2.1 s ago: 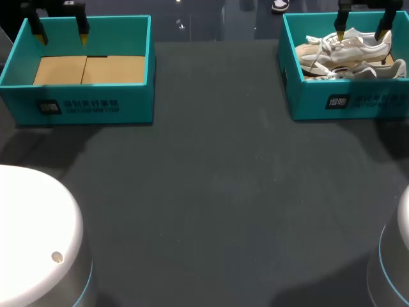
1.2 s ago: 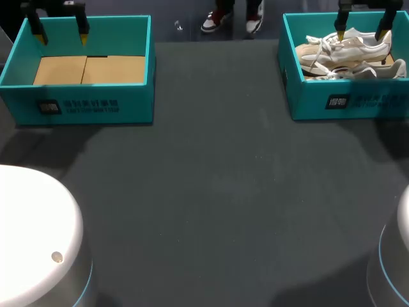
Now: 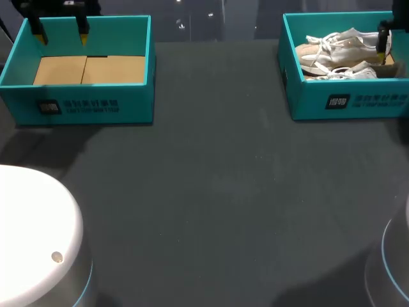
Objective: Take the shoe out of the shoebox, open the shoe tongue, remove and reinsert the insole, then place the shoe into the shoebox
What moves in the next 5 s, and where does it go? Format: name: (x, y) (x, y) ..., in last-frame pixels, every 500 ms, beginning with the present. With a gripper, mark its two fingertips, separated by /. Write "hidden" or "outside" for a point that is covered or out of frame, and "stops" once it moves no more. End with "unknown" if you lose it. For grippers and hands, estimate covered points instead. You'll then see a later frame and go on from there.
white sneaker: (354, 78) (354, 78) (354, 78) (354, 78) (354, 78) (354, 76) (353, 70) (355, 63) (357, 55) (358, 45) (353, 43)
robot's right gripper: (382, 61)/outside (386, 70)/outside (385, 77)/outside (389, 81)/outside (395, 84)/(402, 83) (396, 80)/(403, 80) (398, 71)/(405, 71) (404, 63)/(408, 63) (403, 60)/(407, 60) outside outside

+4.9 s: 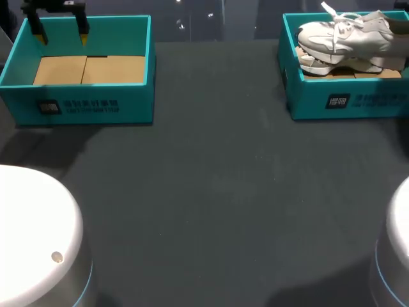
white sneaker: (355, 41) (343, 51) (335, 64) (295, 104) (294, 106) (262, 154) (241, 178) (237, 188) (236, 190) (235, 192) (233, 194)
robot's right gripper: outside (406, 53)/outside (398, 66)/(403, 66) (363, 98)/(368, 98) (361, 103)/(367, 103) (321, 154)/(326, 154) (301, 174)/(306, 174) (298, 184)/(303, 184) (296, 188)/(301, 188) stops

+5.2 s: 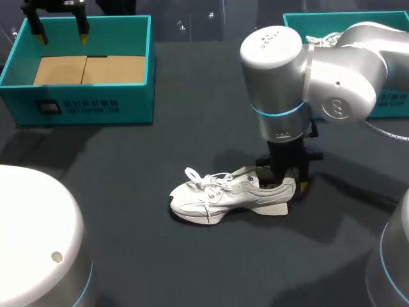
robot's right gripper: (287, 188)/(298, 187) (279, 174)/(316, 169) (294, 169)/(327, 160) (321, 169)/(340, 157) (346, 176)/(342, 161) (357, 183)/(341, 164) (359, 188)/(344, 164) (358, 196)/(344, 168) (356, 194)/(345, 165) (347, 202)/(341, 173) (333, 202)/(330, 173)

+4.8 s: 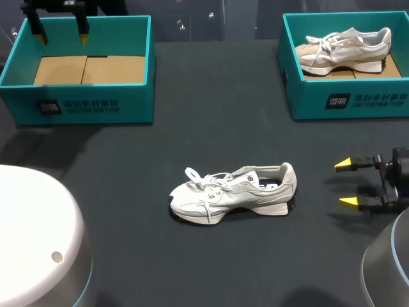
robot's left gripper: (49, 44)/(83, 43) (49, 44)/(83, 43) (49, 44)/(83, 43) (49, 44)/(83, 43) (49, 44)/(83, 43) (49, 44)/(83, 43) (49, 44)/(83, 43) (49, 44)/(83, 43) (50, 44)/(84, 43) (82, 70)/(118, 67) (126, 105)/(164, 105)
robot's right gripper: (340, 201)/(336, 172) (321, 201)/(318, 172) (306, 204)/(304, 175) (289, 205)/(288, 177) (275, 206)/(274, 177) (267, 208)/(265, 180) (263, 207)/(261, 181) stops

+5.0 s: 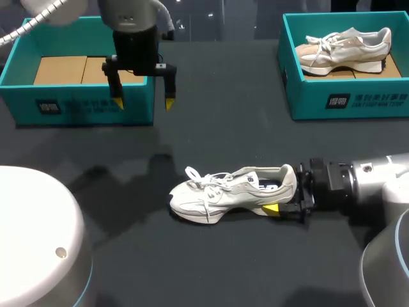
robot's left gripper: (126, 105)/(164, 105) (162, 129)/(202, 129) (174, 128)/(213, 129) (196, 143)/(235, 145) (218, 160)/(255, 162) (224, 172)/(258, 174) (223, 178)/(256, 182) (222, 180)/(251, 186) (227, 179)/(245, 183) (230, 175)/(236, 176) (217, 172)/(218, 172)

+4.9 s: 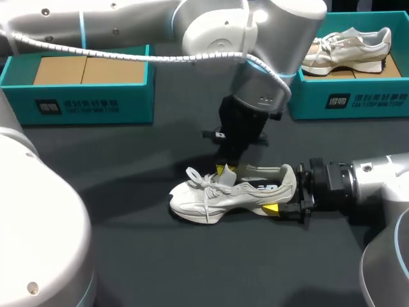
robot's left gripper: (221, 173)/(222, 173) (198, 172)/(199, 172) (181, 180)/(191, 179) (160, 185)/(191, 184) (174, 155)/(208, 157) (216, 135)/(232, 141) (230, 132)/(230, 132) (242, 140)/(242, 140) (246, 152)/(246, 152) (249, 166)/(249, 166) (254, 166)/(254, 166)

